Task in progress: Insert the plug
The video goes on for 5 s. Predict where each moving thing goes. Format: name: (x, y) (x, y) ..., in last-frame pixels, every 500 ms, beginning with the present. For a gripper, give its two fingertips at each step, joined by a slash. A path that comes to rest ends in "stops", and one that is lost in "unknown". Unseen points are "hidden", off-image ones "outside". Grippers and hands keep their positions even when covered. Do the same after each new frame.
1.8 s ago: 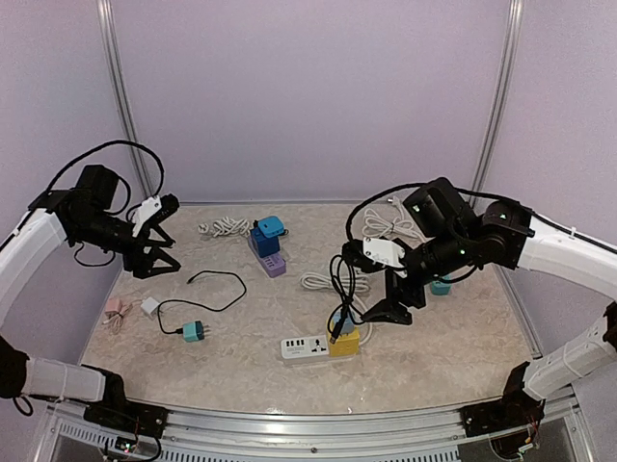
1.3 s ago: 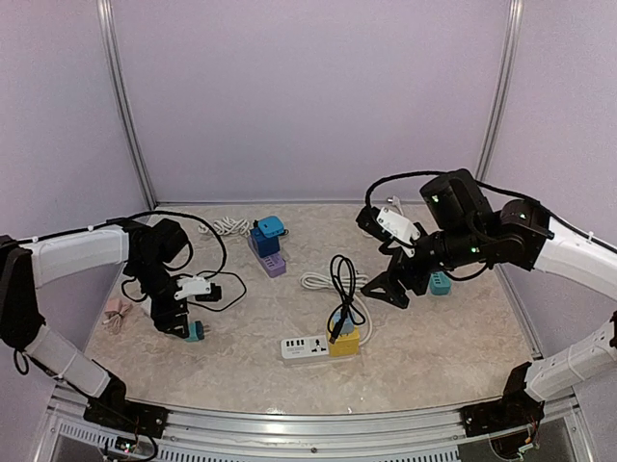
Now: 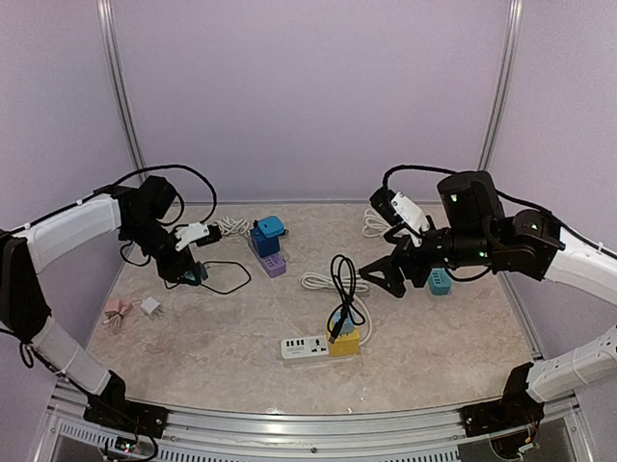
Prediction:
teal charger with black cable: (195, 274) (200, 211) (206, 148) (216, 152) (218, 150) (222, 153) (230, 160) (263, 193) (297, 226) (335, 251) (406, 224)
robot's left gripper: (194, 271)/(198, 282) (180, 154)/(185, 154) (206, 155)/(210, 148) (216, 161)/(220, 153) (217, 157)/(221, 149) (223, 158)/(227, 150) (226, 165)/(230, 158) (214, 165)/(221, 157) (179, 144)/(192, 149) (272, 290)/(274, 321) (293, 328)/(291, 362)
robot's right gripper: (361, 273)/(385, 239) (286, 175)/(328, 156) (207, 185)/(249, 172) (204, 154)/(245, 147) (204, 186)/(243, 172) (202, 170)/(236, 160) (224, 167)/(229, 166) (223, 181)/(232, 178) (233, 202)/(235, 195) (353, 247)/(354, 242) (417, 228)/(420, 224)

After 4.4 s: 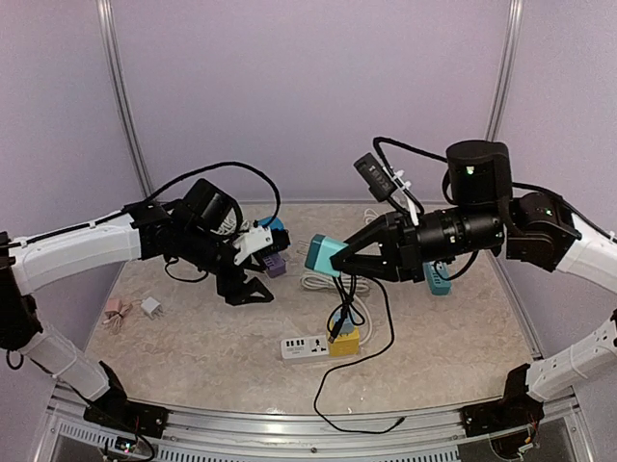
teal charger with black cable: (326, 255) (397, 228) (423, 221) (413, 225) (378, 269) (355, 306) (346, 320) (335, 319) (325, 317) (319, 313) (318, 308)
white power strip: (318, 348) (318, 348) (321, 346) (299, 328) (288, 316) (281, 310) stops
yellow cube socket: (343, 341) (343, 341) (346, 339) (323, 317) (309, 302) (300, 294) stops
light blue charger with coiled cable: (342, 322) (342, 322) (346, 320) (322, 300) (308, 285) (299, 275) stops
robot's left gripper: (265, 269)/(270, 299) (291, 327)/(288, 361) (290, 336)/(293, 360) (269, 328)/(274, 343) (253, 316)/(263, 330) (259, 294)/(270, 317) (212, 249)/(215, 280) (247, 283)/(240, 317) (278, 283)/(276, 310) (287, 281)/(284, 304) (289, 279)/(288, 297)
robot's right gripper: (334, 261)/(336, 256) (414, 227)/(416, 224) (431, 227)/(434, 223) (419, 231)/(423, 226) (374, 256)/(380, 252) (357, 312)/(363, 306) (348, 325)/(352, 318) (341, 336)/(346, 329) (327, 328)/(333, 321) (318, 313)/(324, 307) (317, 315)/(323, 310)

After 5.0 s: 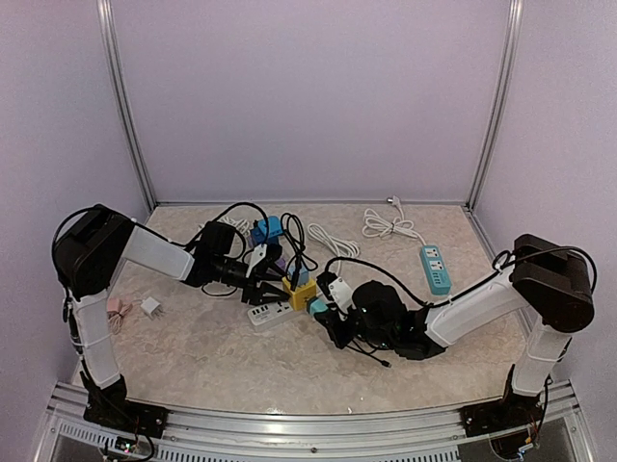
teal charger with black cable: (318, 308) (318, 310) (316, 310) (318, 308) (317, 304) (314, 303) (311, 298) (309, 290) (314, 291) (322, 298) (325, 299)
yellow cube socket: (300, 294) (300, 294) (301, 293) (302, 292) (301, 291) (299, 290) (297, 287) (295, 281) (300, 284) (305, 288) (306, 289)
light blue charger with coiled cable: (299, 275) (299, 275) (300, 274) (301, 274) (299, 273) (297, 272) (295, 269) (294, 263) (299, 266) (305, 270) (306, 270)
robot's left gripper: (289, 279)/(288, 297) (289, 285)/(288, 301) (290, 285)/(290, 301) (291, 286)/(291, 302) (291, 287)/(291, 302) (290, 287)/(291, 303) (289, 282)/(290, 296) (286, 277)/(288, 290) (289, 279)/(292, 298) (288, 283)/(287, 311) (256, 278)/(252, 314)
robot's right gripper: (317, 314)/(324, 309) (317, 318)/(323, 312) (315, 317)/(322, 312) (317, 315)/(324, 309) (316, 310)/(323, 305) (314, 307)/(321, 302) (312, 303)/(318, 298) (307, 295)/(314, 290) (305, 294)/(315, 286) (317, 294)/(333, 281) (329, 292)/(348, 277)

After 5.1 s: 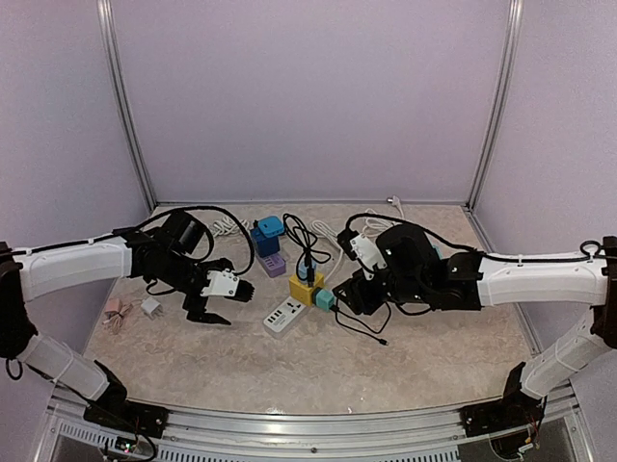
teal power strip: (436, 269) (436, 269) (436, 269) (440, 262) (375, 240) (290, 215) (205, 190) (187, 199) (177, 227) (173, 280) (190, 350)
robot's left gripper: (239, 285)/(228, 323) (155, 263)/(154, 298) (124, 281)/(143, 307) (126, 275)/(147, 300) (129, 267)/(153, 290) (132, 147)/(153, 166) (163, 157)/(179, 165) (174, 161)/(186, 162) (181, 171)/(187, 170) (177, 271)/(179, 279) (209, 338)/(204, 345)
robot's right gripper: (335, 291)/(355, 276) (397, 266)/(435, 258) (424, 277)/(454, 276) (433, 275)/(447, 274) (424, 233)/(443, 231) (279, 193)/(302, 183) (193, 207)/(215, 199) (182, 212)/(205, 205) (177, 223)/(202, 213) (200, 281)/(228, 235) (223, 318)/(244, 272)

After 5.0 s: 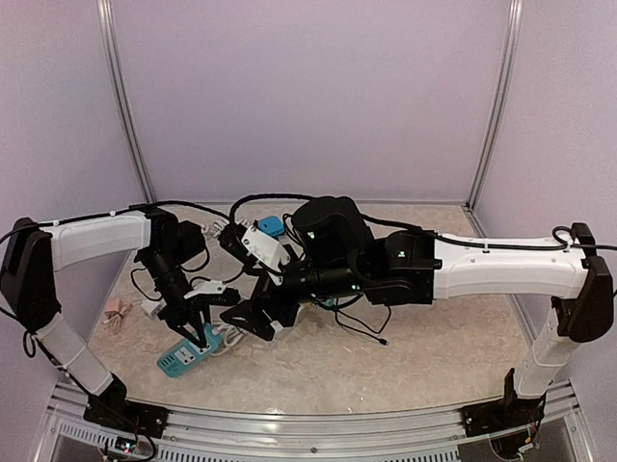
teal power strip: (190, 350) (195, 369) (200, 387) (201, 378) (202, 362) (201, 351) (199, 351) (198, 350) (202, 364) (204, 373) (204, 373)
robot's left gripper: (209, 338)/(204, 345) (208, 339)/(191, 361) (166, 294)/(161, 325) (151, 297)/(150, 335) (151, 295)/(150, 334) (174, 325)/(168, 364) (186, 325)/(178, 357) (187, 332)/(181, 350) (180, 361)/(173, 378) (202, 358)/(193, 381) (197, 324)/(189, 360)
robot's right gripper: (223, 318)/(244, 272) (229, 338)/(246, 289) (231, 411)/(221, 363) (229, 390)/(225, 367) (227, 375)/(230, 366) (216, 353)/(223, 351) (215, 351)/(221, 350) (216, 347)/(223, 346) (214, 314)/(228, 310) (249, 291)/(267, 284) (249, 288)/(269, 278)

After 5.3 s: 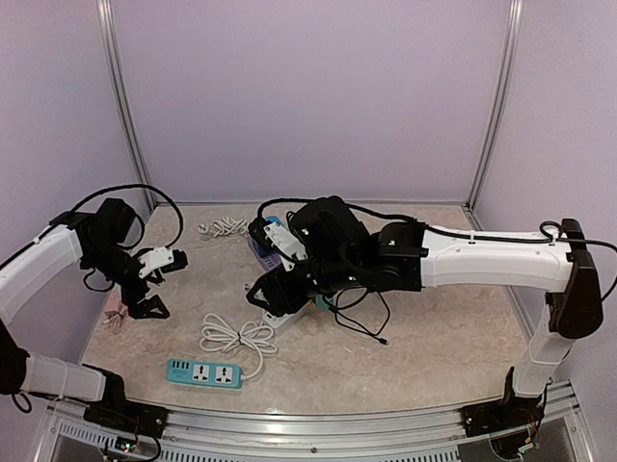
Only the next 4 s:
pink charger: (113, 307) (113, 307) (113, 307) (115, 307) (118, 309) (117, 311) (111, 304) (118, 264) (157, 231)
robot's left gripper: (158, 281)/(166, 313) (89, 288)/(117, 301) (93, 297)/(115, 302) (109, 305)/(124, 309) (118, 303)/(131, 312) (112, 308)/(125, 317) (112, 310)/(121, 316) (113, 256)/(121, 267) (162, 205)/(165, 227)
robot's right gripper: (249, 297)/(269, 283) (238, 288)/(259, 272) (218, 298)/(240, 281) (211, 294)/(232, 278) (209, 292)/(231, 275) (211, 296)/(232, 278) (212, 297)/(233, 279) (220, 279)/(243, 262) (213, 197)/(240, 194)

